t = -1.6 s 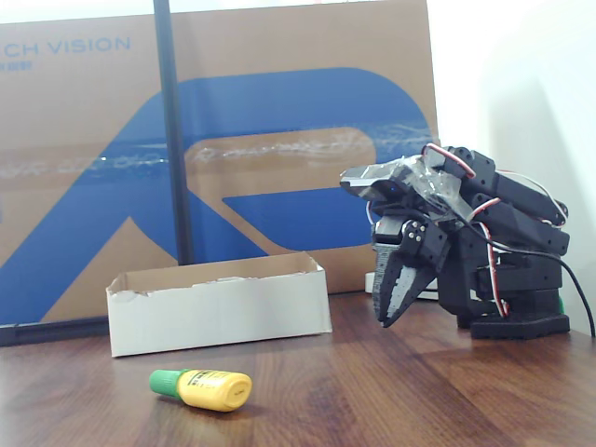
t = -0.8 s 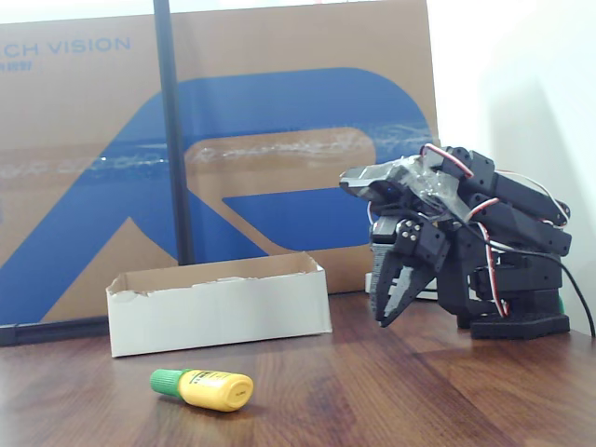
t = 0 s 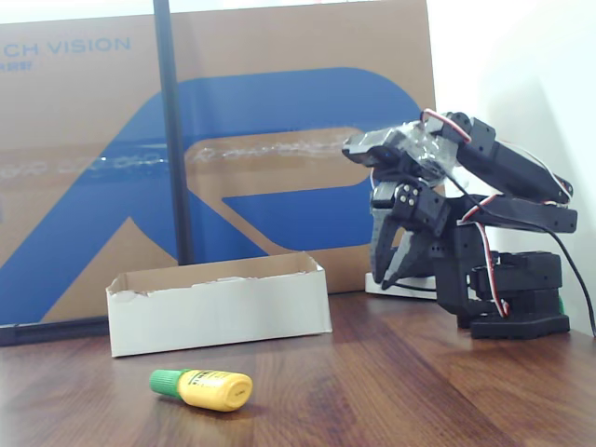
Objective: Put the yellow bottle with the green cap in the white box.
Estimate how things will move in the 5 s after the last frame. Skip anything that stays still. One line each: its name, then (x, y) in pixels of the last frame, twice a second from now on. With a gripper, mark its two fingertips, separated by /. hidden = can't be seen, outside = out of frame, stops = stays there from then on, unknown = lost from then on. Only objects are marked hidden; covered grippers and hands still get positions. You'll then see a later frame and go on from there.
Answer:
black robot gripper: (377, 282)/(384, 288) (370, 276)/(382, 283) (363, 270)/(381, 277) (328, 275)/(349, 281) (295, 282)/(321, 288) (272, 299)/(303, 307) (249, 317)/(286, 326) (244, 325)/(282, 332) (251, 327)/(287, 329) (239, 325)/(285, 327) (220, 337)/(277, 337)

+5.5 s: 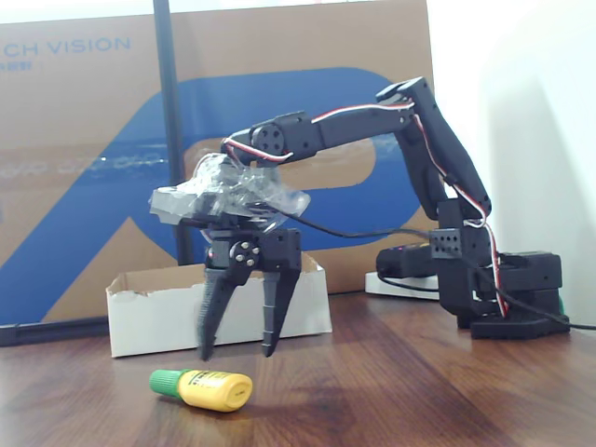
yellow bottle with green cap: (204, 389) (204, 389) (204, 389) (204, 389) (208, 379) (217, 353) (226, 327) (232, 294) (235, 249) (238, 204) hidden
black robot gripper: (205, 359)/(267, 356) (181, 364)/(253, 366) (157, 369)/(239, 377) (170, 382)/(246, 385) (183, 381)/(250, 381) (197, 362)/(252, 358) (210, 342)/(253, 336) (219, 311)/(252, 306) (218, 263)/(245, 267) (218, 214)/(238, 227) (229, 223)/(248, 238)

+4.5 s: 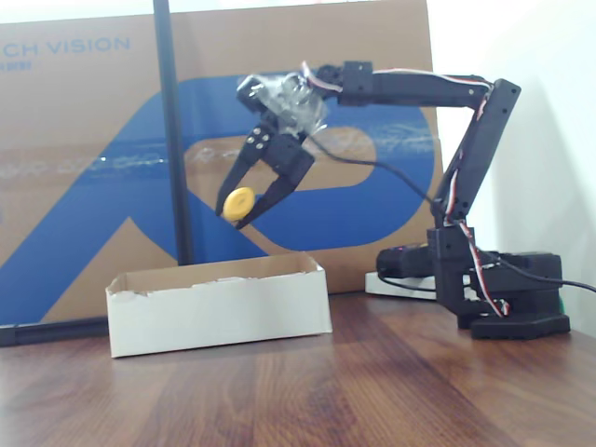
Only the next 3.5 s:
black robot gripper: (218, 214)/(238, 227) (229, 223)/(248, 238) (240, 231)/(258, 248) (256, 240)/(270, 256) (280, 248)/(288, 259) (304, 263)/(308, 271) (329, 286)/(333, 293) (354, 310)/(359, 315)

